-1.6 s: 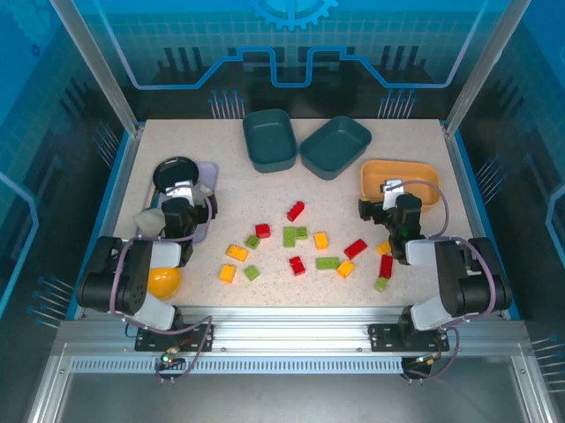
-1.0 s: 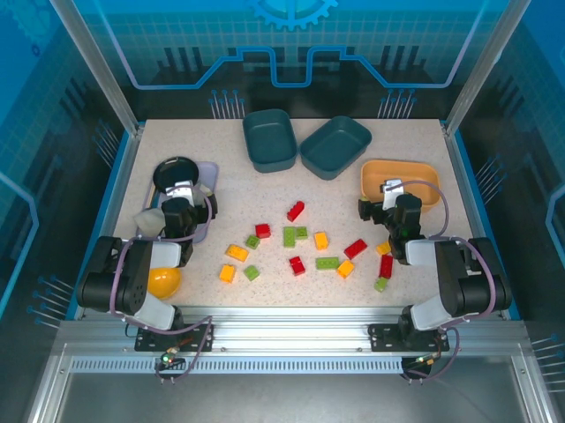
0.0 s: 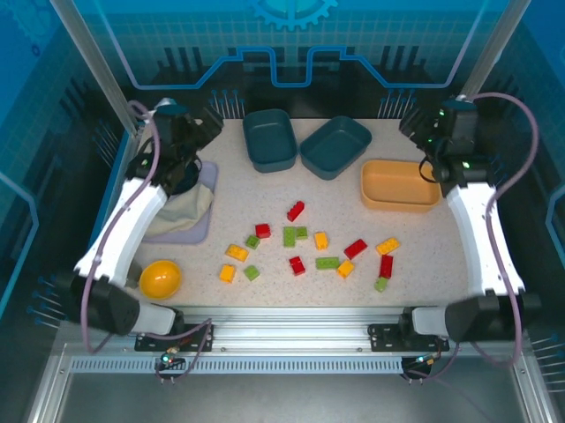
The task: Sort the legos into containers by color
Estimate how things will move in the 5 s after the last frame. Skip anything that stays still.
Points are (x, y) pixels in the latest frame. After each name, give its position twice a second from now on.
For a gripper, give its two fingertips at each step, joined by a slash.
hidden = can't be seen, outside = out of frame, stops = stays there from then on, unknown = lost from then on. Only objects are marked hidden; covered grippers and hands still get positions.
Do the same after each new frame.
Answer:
orange bin: (400, 185) (400, 185) (400, 185) (401, 183) (403, 181) (385, 178) (380, 177) (379, 175) (386, 179) (383, 178) (374, 177)
robot's left gripper: (188, 139)/(212, 117) (234, 162)/(253, 145) (251, 155)/(266, 140) (257, 151)/(272, 137) (258, 150)/(273, 136) (257, 150)/(273, 137) (256, 154)/(272, 141) (261, 142)/(274, 130) (263, 144)/(276, 131) (265, 144)/(278, 131) (272, 142)/(280, 134)
robot's right gripper: (412, 119)/(436, 136) (389, 156)/(400, 172) (388, 156)/(394, 168) (394, 157)/(399, 168) (393, 162)/(394, 164) (358, 161)/(364, 165) (348, 151)/(361, 160) (347, 153)/(358, 160) (350, 155)/(367, 166) (349, 154)/(366, 165) (349, 162)/(355, 165)

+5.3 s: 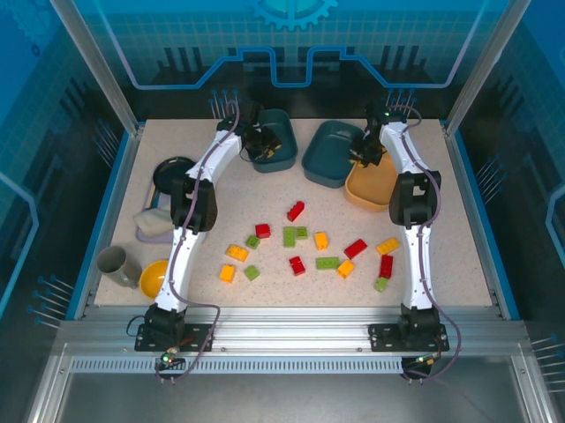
dark teal bin: (271, 140) (265, 150) (260, 161) (255, 169) stops
dark teal bin: (333, 153) (323, 159) (314, 165) (306, 170) stops
orange bin: (373, 177) (368, 177) (363, 176) (359, 175) stops
long red lego brick: (386, 266) (386, 266) (386, 266) (386, 266) (386, 266) (386, 266) (385, 266) (380, 248) (366, 194) (362, 183) (362, 183)
robot's left gripper: (274, 152)/(278, 148) (265, 177)/(268, 175) (256, 194)/(258, 192) (247, 186)/(256, 182) (250, 181)/(268, 171) (285, 229)/(306, 224) (289, 228)/(309, 223) (293, 219)/(313, 214) (280, 186)/(300, 174) (248, 207)/(270, 193) (242, 233)/(263, 233)
robot's right gripper: (352, 163)/(355, 164) (349, 165)/(351, 166) (330, 171)/(334, 172) (327, 167)/(342, 170) (367, 179)/(384, 186) (372, 258)/(394, 268) (374, 265)/(393, 273) (375, 250)/(383, 253) (359, 186)/(367, 188) (348, 179)/(367, 183) (314, 245)/(332, 241)

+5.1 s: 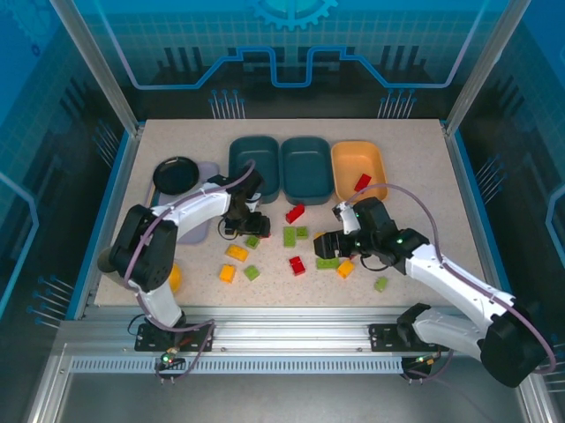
small green lego brick: (252, 241) (252, 242) (252, 242) hidden (251, 172) (252, 178) stops
small yellow lego brick: (320, 240) hidden hidden (320, 240) (320, 240) (321, 240) (321, 241) (319, 220) (312, 198) (302, 179) (303, 178)
robot's left gripper: (242, 234)/(263, 236) (248, 238)/(262, 241) (250, 241)/(258, 243) (255, 176)/(263, 176) (245, 177)/(255, 174) (243, 164)/(262, 156) (240, 210)/(259, 197) (241, 234)/(259, 221) (235, 231)/(252, 217) (230, 254)/(247, 240) (244, 285)/(260, 271)
robot's right gripper: (315, 245)/(333, 241) (316, 242)/(334, 239) (316, 241)/(334, 238) (317, 201)/(336, 202) (321, 185)/(341, 188) (331, 203)/(352, 202) (315, 238)/(333, 233) (320, 237)/(329, 235) (303, 175)/(312, 174) (295, 173)/(312, 172) (307, 241)/(323, 232)

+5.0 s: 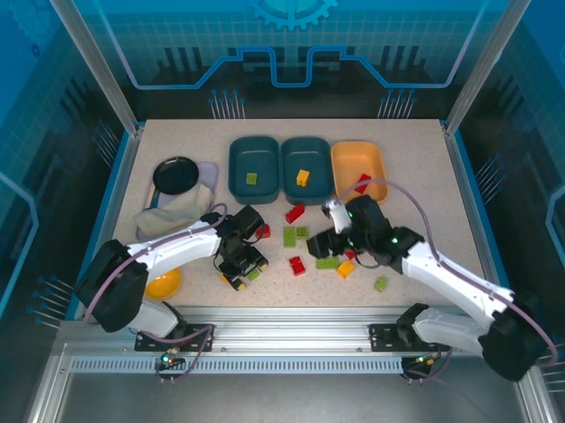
small green lego brick: (252, 272) (253, 270) (257, 226) (261, 175) (265, 186) (265, 186) (265, 186) (265, 186) hidden (265, 186) (265, 186)
long red lego brick: (355, 249) hidden hidden (355, 249) (355, 249) (355, 249) (356, 247) (358, 209) (355, 171) (350, 173) (350, 173)
robot's left gripper: (244, 285)/(260, 271) (248, 281)/(258, 274) (259, 225)/(268, 220) (258, 178)/(267, 173) (255, 187)/(273, 177) (268, 212)/(291, 204) (267, 225)/(289, 217) (277, 203)/(298, 194) (274, 200)/(297, 191) (254, 220)/(278, 210) (268, 246)/(290, 243)
robot's right gripper: (308, 242)/(324, 234) (318, 256)/(333, 247) (318, 235)/(336, 229) (319, 192)/(339, 193) (346, 215)/(367, 223) (348, 239)/(366, 252) (352, 246)/(362, 255) (358, 193)/(366, 198) (347, 165)/(356, 169) (345, 154)/(361, 161) (332, 223)/(349, 223)

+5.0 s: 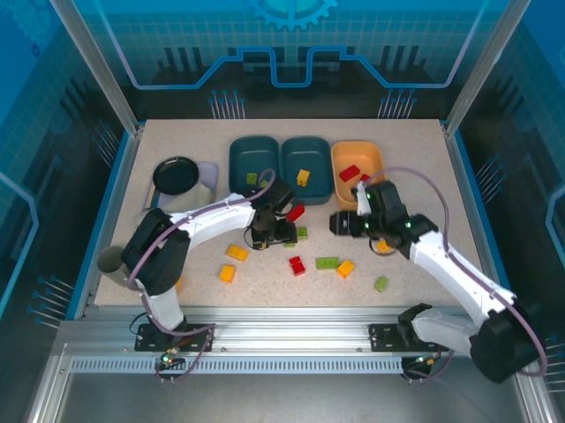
long green lego brick: (289, 236) (289, 236) (278, 208) (268, 181) (265, 163) (267, 172) stops
long yellow lego brick: (388, 244) hidden hidden hidden (388, 244) (388, 244) (388, 244) (389, 245) (382, 238) (347, 208) (317, 184)
robot's left gripper: (268, 246)/(290, 243) (277, 242)/(298, 243) (278, 243)/(288, 243) (269, 207)/(278, 206) (261, 169)/(270, 166) (258, 171)/(275, 165) (262, 191)/(283, 183) (270, 230)/(290, 223) (270, 228)/(290, 221) (254, 205)/(275, 195) (245, 211)/(267, 200)
robot's right gripper: (332, 221)/(348, 222) (341, 241)/(357, 241) (339, 241)/(355, 241) (332, 222)/(348, 222) (320, 196)/(336, 198) (323, 197)/(340, 199) (367, 224)/(386, 234) (382, 237)/(397, 252) (384, 242)/(390, 247) (322, 181)/(329, 183) (312, 183)/(324, 185)

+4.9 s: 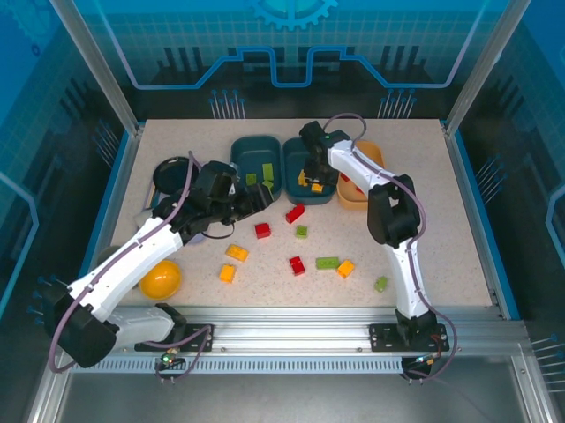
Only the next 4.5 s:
long yellow lego brick: (237, 253) (237, 253) (237, 253) (237, 253) (237, 252) (238, 252) (252, 233) (288, 187) (312, 165) (320, 166)
robot's left gripper: (246, 208)/(268, 198) (239, 221)/(261, 211) (235, 229)/(257, 218) (236, 242)/(257, 231) (224, 256)/(241, 239) (228, 260)/(240, 243) (235, 253)/(241, 245) (282, 176)/(290, 170) (314, 157)/(322, 153) (309, 163)/(325, 153)
robot's right gripper: (313, 182)/(323, 184) (306, 169)/(323, 173) (315, 159)/(333, 159) (325, 224)/(342, 220) (314, 234)/(329, 228) (310, 234)/(324, 229) (311, 233)/(326, 228) (342, 182)/(360, 186) (347, 175)/(364, 181) (349, 183)/(367, 189)

